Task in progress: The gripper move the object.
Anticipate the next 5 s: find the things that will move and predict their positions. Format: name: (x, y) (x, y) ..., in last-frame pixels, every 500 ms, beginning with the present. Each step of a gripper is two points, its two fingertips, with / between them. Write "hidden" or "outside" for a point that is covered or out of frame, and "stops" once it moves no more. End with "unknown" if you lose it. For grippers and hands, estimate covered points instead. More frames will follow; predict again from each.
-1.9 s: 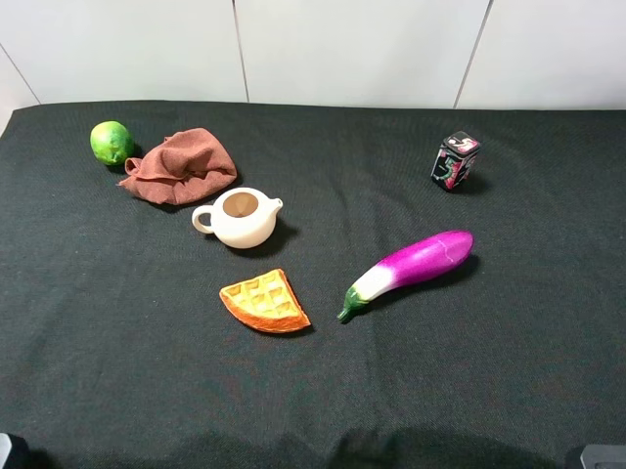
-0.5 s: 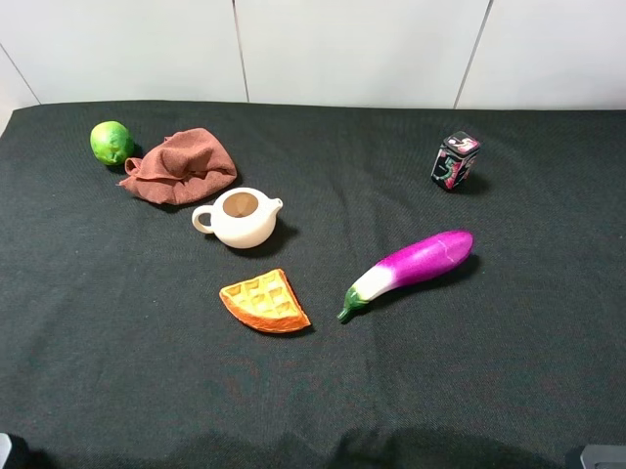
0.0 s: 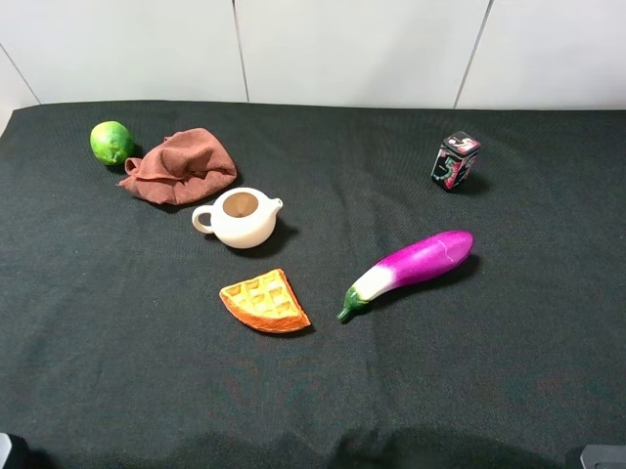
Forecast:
black robot gripper: outside outside (592, 132)/(618, 115) (575, 119)/(603, 102) (526, 108)/(555, 90) (471, 121)/(499, 101) (448, 139)/(476, 119) (439, 154)/(469, 134) (436, 164)/(465, 144) (433, 175)/(463, 153) (432, 179)/(462, 158)

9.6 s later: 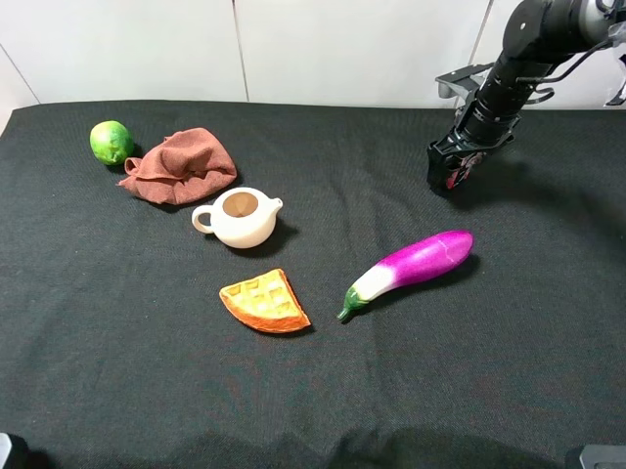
black and pink gum box: (456, 160) (458, 160) (460, 160) (466, 152) (478, 132) (502, 103) (544, 96) (572, 143) (588, 215) (585, 243) (518, 251)
black robot gripper: (433, 187)/(463, 164) (437, 185)/(463, 165) (440, 183)/(464, 166) (447, 173)/(470, 157) (458, 153)/(482, 138) (479, 124)/(504, 109) (517, 118)/(544, 103) (543, 164)/(570, 148) (560, 234)/(586, 217) (555, 262)/(581, 245) (492, 271)/(517, 253)

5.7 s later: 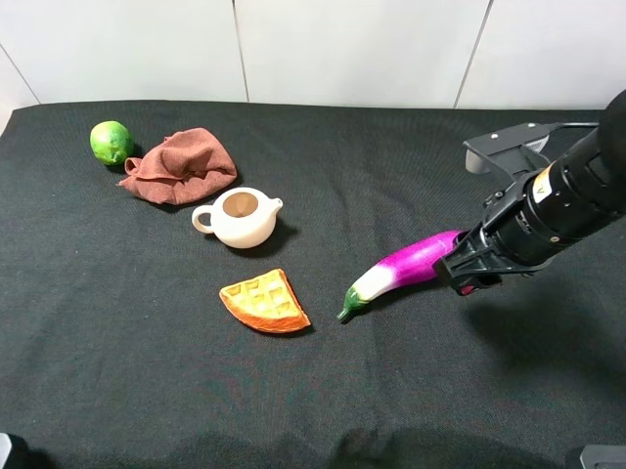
black and pink gum box: (478, 266) (475, 287) (471, 294) (464, 295) (460, 296) stops
black robot gripper: (454, 286)/(478, 269) (453, 307)/(476, 288) (449, 314)/(473, 295) (443, 316)/(466, 296) (439, 317)/(462, 298) (437, 317)/(461, 297) (437, 316)/(461, 297) (437, 316)/(461, 296) (424, 322)/(467, 293) (426, 302)/(465, 275) (427, 282)/(464, 257)

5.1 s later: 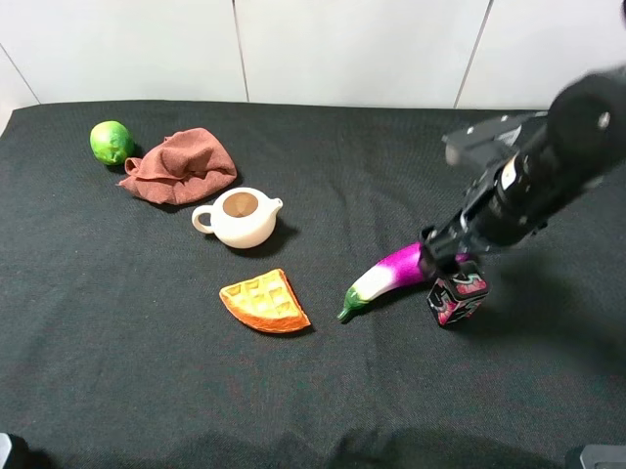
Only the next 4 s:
black robot gripper: (427, 278)/(464, 253) (499, 199)/(535, 179) (610, 173)/(619, 153) outside outside outside outside outside outside

